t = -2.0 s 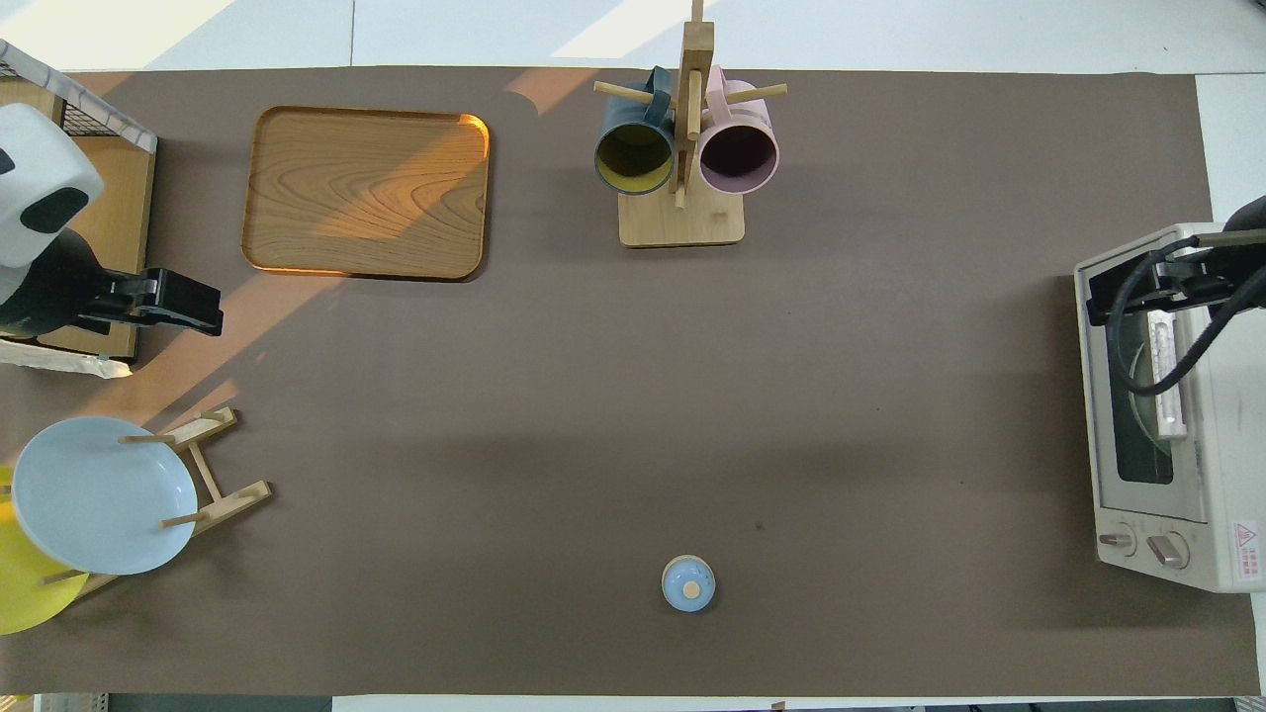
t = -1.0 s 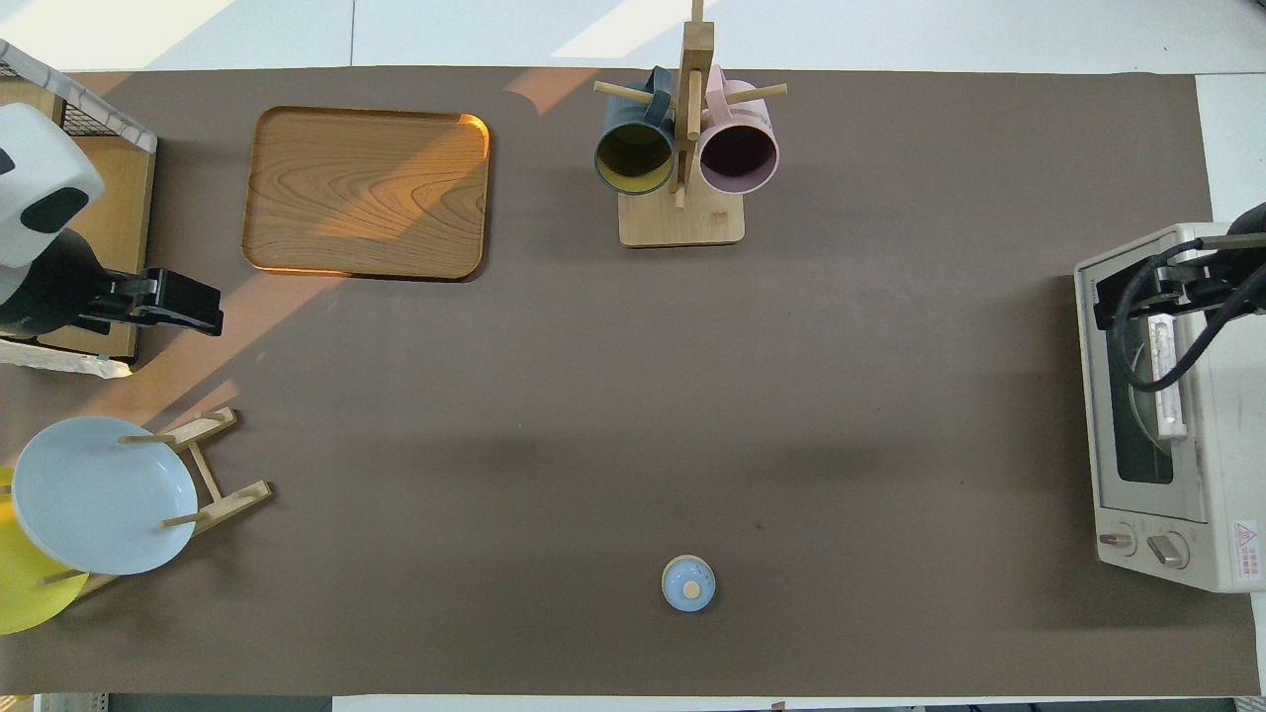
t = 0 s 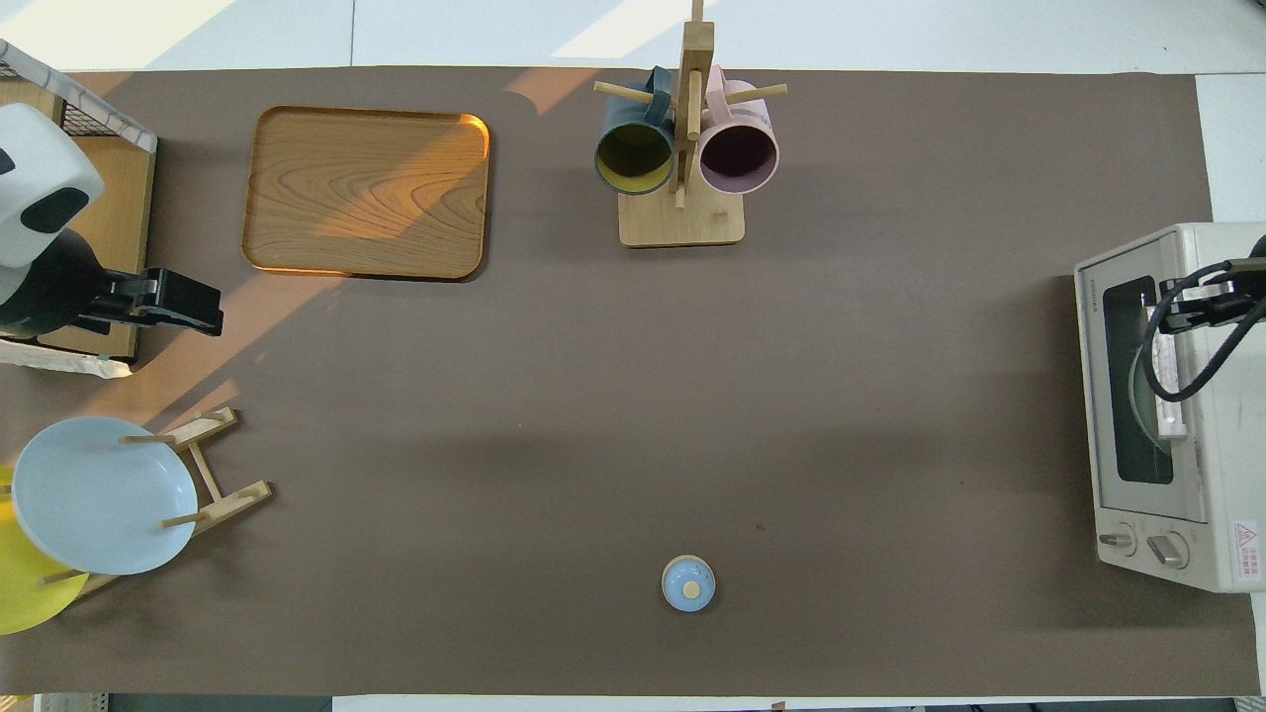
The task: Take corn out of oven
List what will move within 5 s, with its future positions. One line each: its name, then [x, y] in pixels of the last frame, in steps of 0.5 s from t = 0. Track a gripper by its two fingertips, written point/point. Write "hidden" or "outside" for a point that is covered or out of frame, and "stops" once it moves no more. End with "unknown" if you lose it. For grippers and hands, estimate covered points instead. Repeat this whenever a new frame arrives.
toaster oven door: [1141, 372] [1141, 372] [1141, 372] [1141, 372] [1132, 373] [1075, 379] [1045, 383] [1027, 388] stops
robot's right gripper: [1173, 333]/[1172, 333] [1164, 359]/[1163, 359] [1168, 369]/[1167, 369] [1161, 376]/[1160, 376] [1153, 376]/[1152, 376] [1028, 380]/[1027, 380] [966, 379]/[966, 379] [941, 375]/[940, 375] [949, 357]/[936, 356] [1066, 382]/[1005, 379] [1065, 399]/[1023, 399]

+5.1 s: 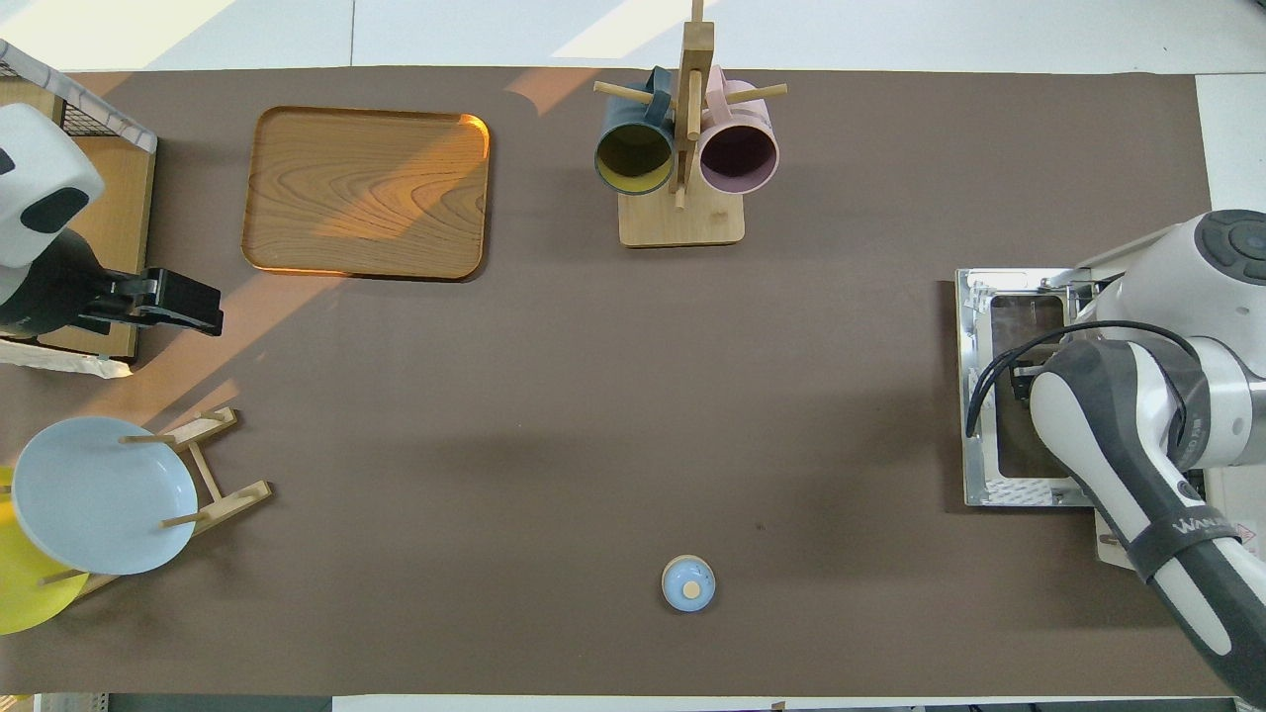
pale green plate: hidden hidden hidden [756, 386] [716, 389] stops
yellow corn cob: hidden hidden hidden [773, 388] [736, 389] hidden [708, 392] stops
robot's left gripper: [208, 320]/[102, 320] [208, 320]/[102, 320] [208, 320]/[102, 320] [208, 320]/[102, 320] [208, 320]/[102, 320] [210, 321]/[103, 321] [225, 324]/[119, 322] [434, 337]/[336, 331] [652, 358]/[569, 356] [728, 351]/[654, 350] [738, 357]/[667, 358]
robot's right gripper: [1062, 400]/[1029, 400] [1004, 390]/[1001, 390] [866, 383]/[864, 384] [691, 386]/[689, 386] [651, 385]/[643, 384] [696, 352]/[662, 348] [872, 333]/[839, 332] [923, 368]/[918, 368] [942, 386]/[941, 386] [955, 386]/[952, 386] [982, 381]/[977, 382]

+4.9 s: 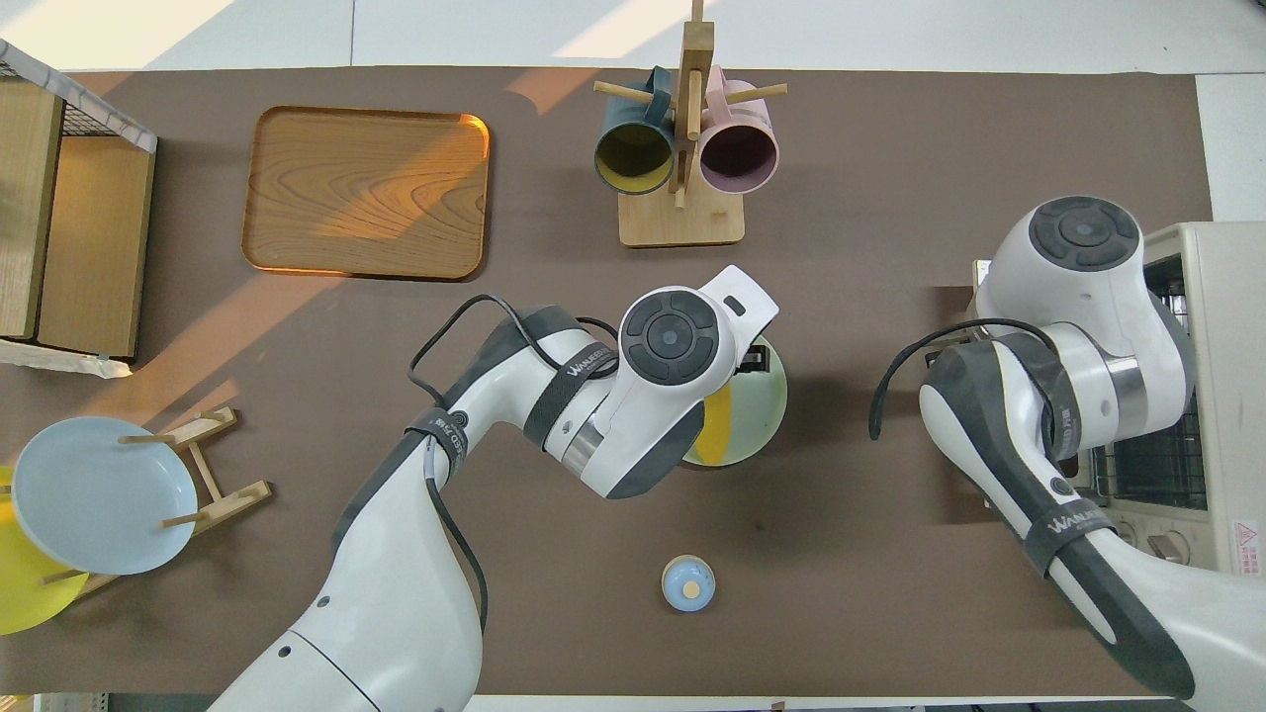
toaster oven door: [1036, 384] [1090, 377] [1130, 373] [1141, 372] stops
yellow corn cob: [708, 392] [708, 392] [708, 392] [707, 391] [690, 380] [487, 269] [389, 219] [351, 198] [362, 198] stops
robot's left gripper: [739, 356]/[667, 357] [744, 369]/[674, 372] [739, 370]/[674, 373] [720, 372]/[678, 374] [706, 357]/[664, 360] [502, 239]/[455, 245] [362, 188]/[318, 189] [377, 180]/[336, 179] [382, 181]/[332, 180] [362, 151]/[286, 150] [261, 188]/[164, 188]
robot's right gripper: [973, 382]/[968, 383] [1099, 372]/[1090, 374] [1177, 377]/[1155, 380] [1230, 365]/[1174, 371] [1224, 331]/[1118, 349] [1226, 320]/[1117, 338] stops

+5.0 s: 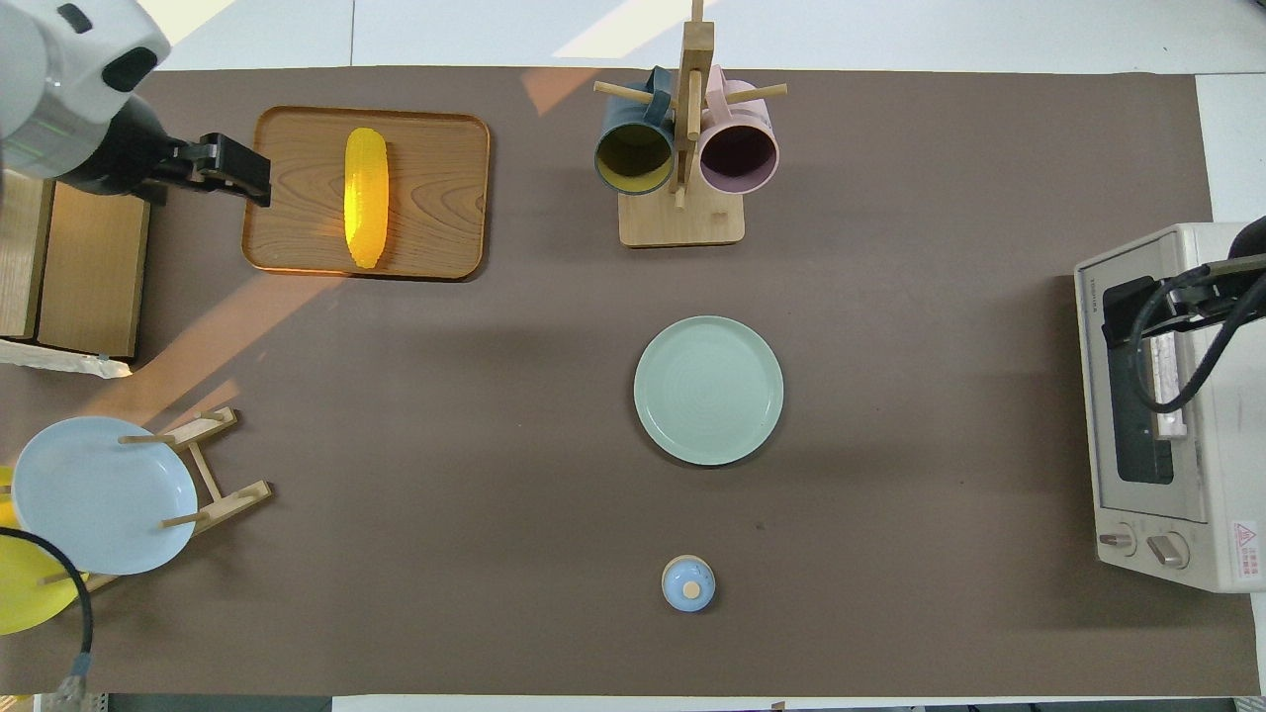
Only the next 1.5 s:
robot's left gripper: [262, 187]/[165, 187] [148, 293]/[31, 296] [199, 342]/[92, 343] [189, 335]/[78, 334]

